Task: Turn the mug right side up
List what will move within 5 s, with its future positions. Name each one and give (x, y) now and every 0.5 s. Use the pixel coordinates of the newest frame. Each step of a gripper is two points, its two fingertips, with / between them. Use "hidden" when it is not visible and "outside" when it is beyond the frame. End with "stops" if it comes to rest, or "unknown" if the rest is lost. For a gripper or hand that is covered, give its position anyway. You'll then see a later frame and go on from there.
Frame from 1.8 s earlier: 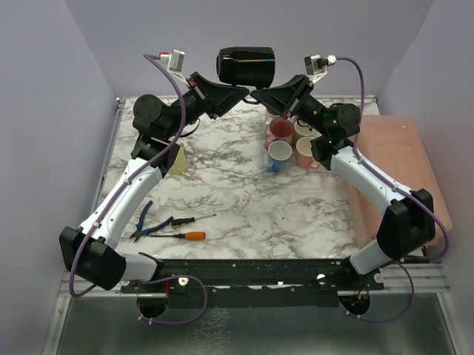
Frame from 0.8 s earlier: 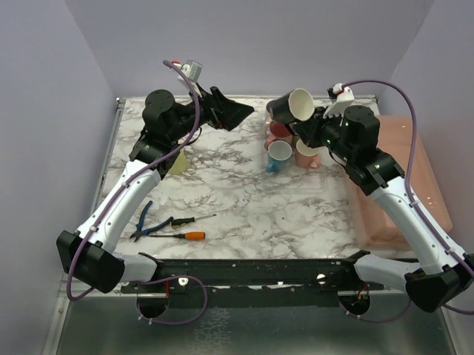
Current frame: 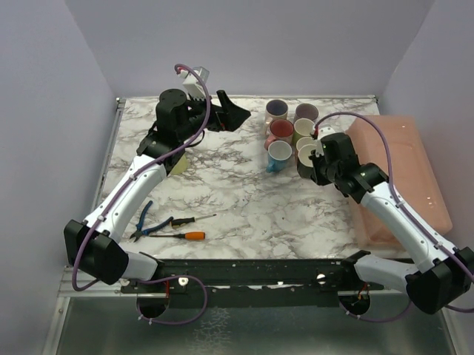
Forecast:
black mug: (310, 163) (301, 170) (307, 170) (311, 170) stops
yellow-green mug: (175, 158) (175, 158) (175, 158) (175, 158) (175, 158) (175, 158) (175, 158) (178, 163) (181, 169) (182, 174) (181, 175)
robot's left gripper: (230, 110)/(250, 113) (228, 111)/(249, 114) (226, 114)/(247, 116) (223, 112)/(246, 115) (190, 119)/(217, 113) (151, 143)/(173, 133) (168, 136)/(186, 132) (184, 147)/(199, 148) (200, 157)/(212, 159) (193, 175)/(207, 175) (194, 176)/(211, 173)
robot's right gripper: (316, 173)/(318, 172) (310, 178)/(311, 177) (313, 177)/(314, 176) (313, 177)/(324, 173) (306, 154)/(325, 148) (295, 145)/(312, 142) (287, 152)/(303, 150) (284, 153)/(299, 150) (285, 155)/(300, 152) stops

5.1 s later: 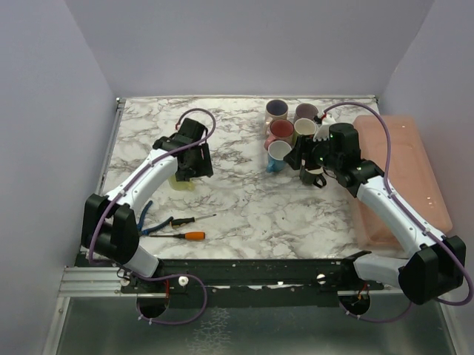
yellow-green mug: (181, 175) (183, 175) (182, 172) (181, 169) (181, 166) (207, 127) (230, 94) (254, 86) (263, 85) (274, 78) (290, 94)
robot's left gripper: (191, 179)/(210, 175) (184, 182)/(201, 174) (183, 180)/(191, 175) (180, 177)/(185, 175) (182, 174)/(184, 173) (206, 138)/(208, 138) (234, 100)/(235, 100) (252, 103)/(253, 103) (263, 106)/(263, 107) (262, 99)/(266, 106) (253, 105)/(266, 113)
robot's right gripper: (285, 158)/(301, 156) (283, 160)/(298, 158) (284, 157)/(298, 156) (283, 154)/(297, 153) (283, 153)/(297, 152) (275, 145)/(288, 144) (271, 123)/(276, 120) (268, 116)/(269, 111) (264, 112)/(263, 110) (267, 104)/(267, 103) (292, 104)/(293, 104)

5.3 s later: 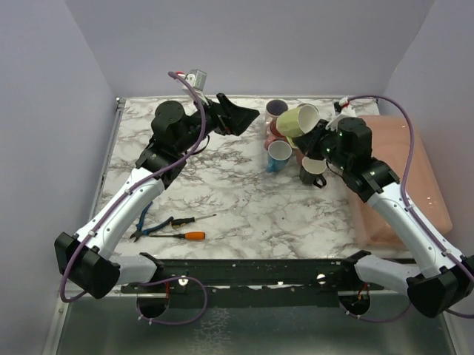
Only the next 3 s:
yellow-green mug: (298, 122) (289, 159) (289, 167) (288, 170) stops
robot's left gripper: (239, 107)/(258, 111) (226, 119)/(249, 117) (221, 124)/(245, 121) (217, 126)/(242, 123) (215, 126)/(239, 124) (210, 129)/(235, 126) (179, 132)/(208, 128)
robot's right gripper: (296, 140)/(298, 140) (291, 174)/(293, 174) (293, 180)/(295, 181) (289, 182)/(291, 183) (286, 185)/(287, 185) (279, 177)/(296, 180) (315, 146)/(344, 154)

